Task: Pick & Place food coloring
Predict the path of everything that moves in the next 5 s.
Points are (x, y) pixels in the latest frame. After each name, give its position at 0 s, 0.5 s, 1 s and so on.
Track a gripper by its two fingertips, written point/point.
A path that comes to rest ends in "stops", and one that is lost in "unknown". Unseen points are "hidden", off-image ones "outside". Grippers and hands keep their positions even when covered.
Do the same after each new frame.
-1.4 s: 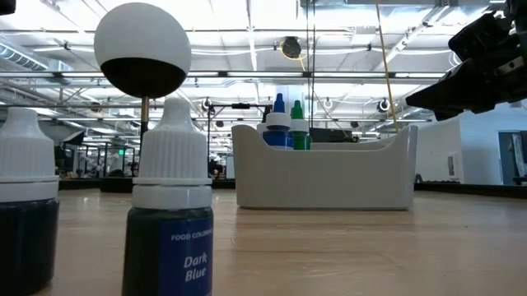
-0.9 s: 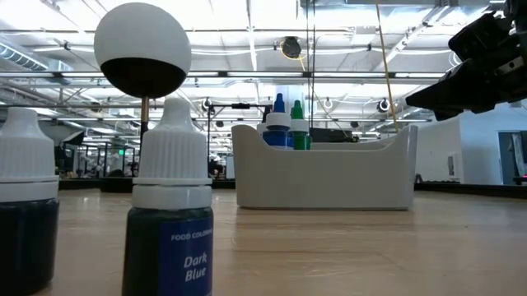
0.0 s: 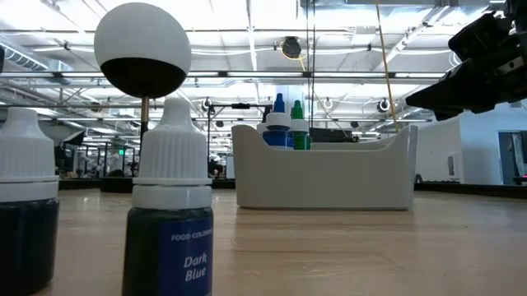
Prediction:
dark food coloring bottle: hidden hidden hidden (211, 22) (313, 75) hidden hidden hidden hidden hidden hidden
robot's left gripper: outside outside outside (284, 22)/(284, 14) (359, 60)/(361, 57) (361, 140)/(362, 139) (358, 161)/(360, 162) (351, 174)/(353, 175) (355, 172)/(358, 174) (365, 60)/(370, 50) outside

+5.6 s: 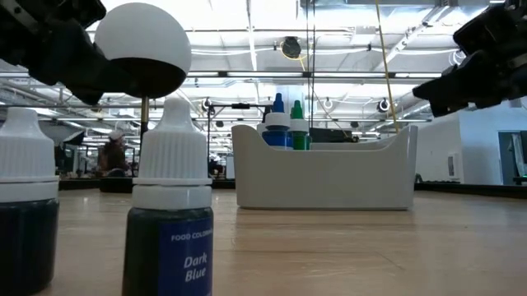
dark blue food coloring bottle: (170, 206) (170, 206) (170, 206) (170, 206) (170, 206) (170, 206) (170, 206) (170, 206) (170, 207) (173, 207) (228, 147)
robot's left gripper: (136, 83)/(136, 83) (147, 90)/(144, 87) (146, 89)/(145, 88) (148, 92)/(145, 90) (160, 98)/(158, 97) stops
robot's right gripper: (415, 91)/(415, 91) (405, 59)/(405, 59) outside outside (212, 4)/(172, 63) (196, 75)/(172, 103) (178, 65)/(165, 94) (176, 140)/(162, 146) (165, 191)/(152, 184) (159, 172)/(148, 174) (175, 117)/(167, 124)

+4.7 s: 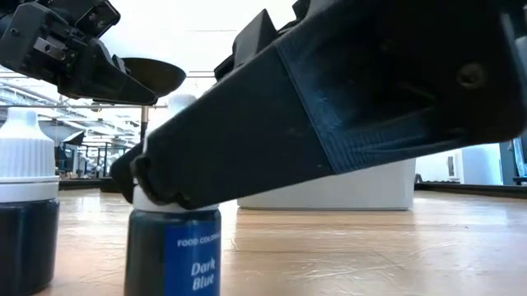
dark blue food coloring bottle: (175, 207) (262, 107) (333, 48) (338, 131) (340, 134) hidden hidden hidden hidden hidden hidden
robot's right gripper: (160, 172)/(152, 174) outside (331, 56)/(330, 57) (330, 134)/(330, 134) (337, 132)/(338, 132) (346, 141)/(347, 141) (343, 152)/(344, 152) (345, 153)/(346, 153) (345, 152)/(346, 152) (371, 52)/(371, 52) (421, 58)/(421, 58)

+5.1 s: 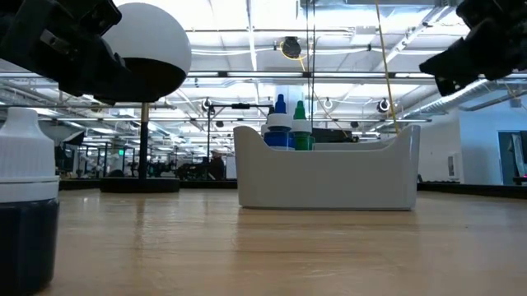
robot's left gripper: (161, 96)/(159, 94) (163, 66)/(163, 65) outside outside outside outside outside outside outside outside outside
robot's right gripper: (422, 60)/(422, 60) (429, 67)/(428, 67) (429, 61)/(429, 61) (430, 70)/(430, 70) stops

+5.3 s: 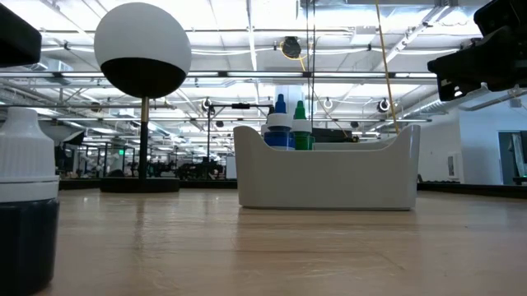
gray-labeled food coloring bottle: hidden hidden hidden (325, 42) (354, 100) hidden hidden hidden hidden hidden hidden
robot's left gripper: outside outside outside (356, 25)/(356, 20) (369, 138)/(369, 139) (373, 162)/(374, 164) (369, 166)/(370, 168) (374, 127)/(379, 128) outside (135, 22)/outside outside
robot's right gripper: (430, 72)/(430, 72) (430, 72)/(430, 72) (430, 71)/(430, 71) (430, 72)/(430, 72) (432, 87)/(432, 87) stops

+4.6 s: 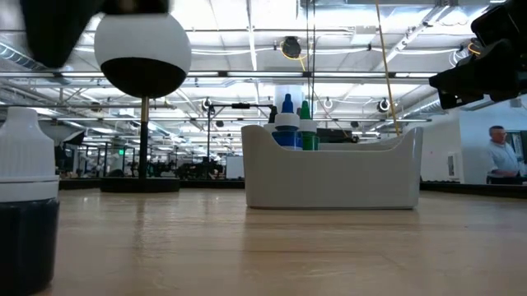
red food coloring bottle: hidden hidden hidden hidden hidden hidden hidden (73, 67) (253, 54) (361, 46) hidden
robot's left gripper: (57, 74)/outside outside outside outside outside outside outside (81, 40)/(51, 20) (330, 27)/(329, 21) (369, 68)/(371, 66) (382, 106)/(384, 105)

